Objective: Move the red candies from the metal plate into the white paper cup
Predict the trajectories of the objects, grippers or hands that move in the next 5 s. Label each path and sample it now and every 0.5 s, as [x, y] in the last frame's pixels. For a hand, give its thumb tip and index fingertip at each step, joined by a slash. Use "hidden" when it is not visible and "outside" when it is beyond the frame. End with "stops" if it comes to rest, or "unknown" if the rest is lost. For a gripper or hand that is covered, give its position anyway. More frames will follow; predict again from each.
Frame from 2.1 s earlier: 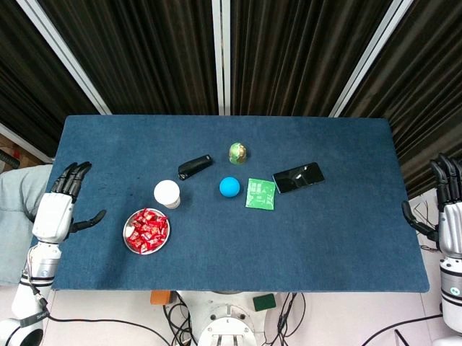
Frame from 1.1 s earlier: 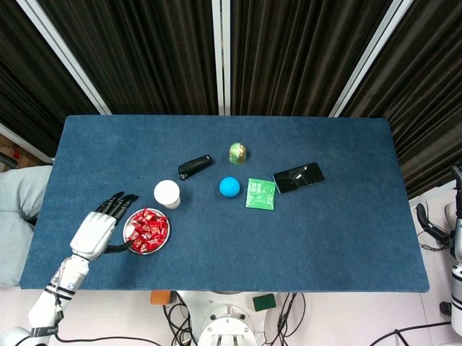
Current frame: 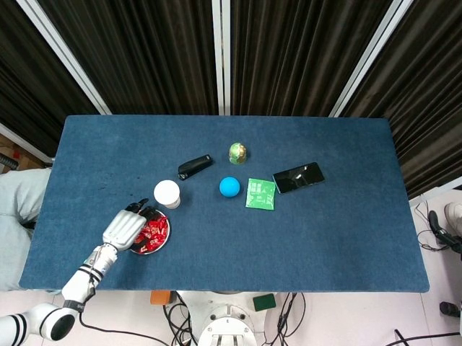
red wrapped candy: [150, 231] [150, 231] [150, 231] [148, 231] [146, 229] [147, 218] [163, 197] [171, 194] stops
left robot hand: [147, 240]/[157, 216] [148, 240]/[155, 220] [150, 239]/[156, 222] [153, 235]/[155, 223] [152, 231]/[152, 225] [153, 219]/[154, 214] [166, 200]/[167, 194] [167, 197]/[172, 189] [161, 203]/[166, 191] [147, 235]/[155, 209] [156, 243]/[167, 218]

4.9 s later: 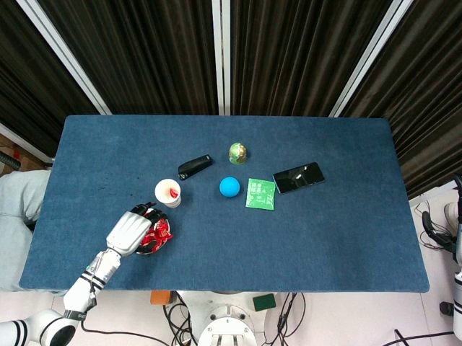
red wrapped candy: [165, 235] [165, 235] [165, 234] [159, 232] [147, 228] [143, 201] [162, 192] [166, 195] stops
left robot hand: [154, 243]/[165, 217] [161, 241]/[173, 221] [160, 238]/[169, 224] [157, 236]/[164, 226] [149, 233]/[153, 222] [142, 205]/[144, 196] [160, 195]/[163, 187] [155, 203]/[162, 182] [132, 237]/[138, 215] [145, 256]/[148, 236] [153, 255]/[155, 240]
right robot hand: [425, 212]/[455, 175] [424, 211]/[454, 174] [424, 211]/[453, 173] [423, 210]/[452, 172] [422, 210]/[450, 173] [423, 212]/[453, 174] [427, 210]/[457, 173] [427, 209]/[458, 172] [421, 210]/[450, 173] [419, 212]/[447, 176] [418, 212]/[446, 176]

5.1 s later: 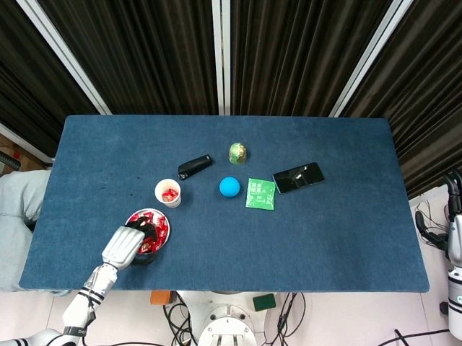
red wrapped candy: [147, 247] [147, 246] [148, 245] [142, 239] [133, 230] [155, 195] [167, 193] stops
left robot hand: [154, 254]/[155, 241] [156, 252]/[155, 241] [156, 250]/[154, 243] [150, 243]/[149, 237] [140, 232]/[141, 226] [155, 201]/[155, 194] [165, 196]/[167, 186] [156, 204]/[162, 187] [134, 225]/[139, 206] [126, 239]/[130, 223] [129, 238]/[133, 224]

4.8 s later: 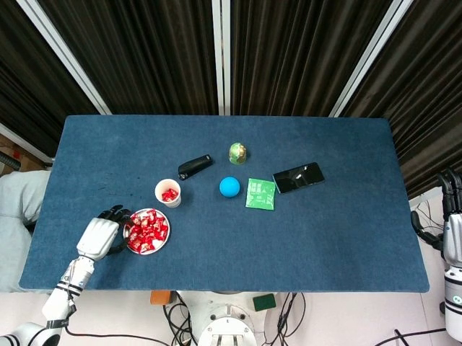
red wrapped candy: [135, 229] [135, 229] [134, 229] [132, 230] [131, 227] [147, 197] [160, 192] [169, 193] stops
left robot hand: [128, 239]/[132, 224] [130, 236]/[134, 223] [131, 235]/[134, 225] [134, 235]/[135, 227] [131, 233]/[133, 224] [146, 202]/[148, 194] [159, 196]/[160, 189] [163, 197]/[170, 176] [140, 213]/[148, 191] [125, 227]/[134, 206] [132, 230]/[140, 212]

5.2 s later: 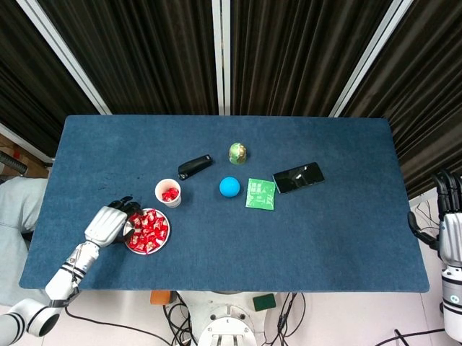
red wrapped candy: [136, 220] [136, 220] [135, 221] [134, 223] [132, 219] [134, 202] [157, 191] [166, 191] stops
left robot hand: [134, 230]/[142, 213] [134, 229]/[142, 213] [134, 228]/[140, 217] [134, 228]/[138, 220] [132, 223]/[135, 215] [133, 207]/[135, 198] [156, 196]/[159, 187] [160, 199]/[164, 187] [147, 213]/[154, 194] [131, 242]/[137, 226] [145, 244]/[151, 226]

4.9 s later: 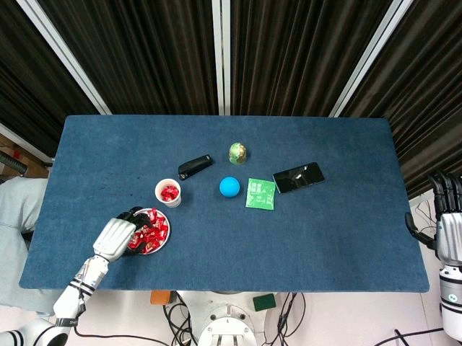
red wrapped candy: [149, 236] [149, 236] [149, 236] [148, 236] [143, 224] [157, 200] [165, 194] stops
left robot hand: [144, 244]/[150, 226] [147, 243]/[153, 226] [150, 241]/[153, 230] [150, 240]/[152, 234] [144, 228]/[146, 222] [157, 204]/[158, 197] [165, 197]/[169, 185] [147, 210]/[154, 193] [135, 228]/[139, 214] [142, 234]/[145, 221] [146, 235]/[149, 222]

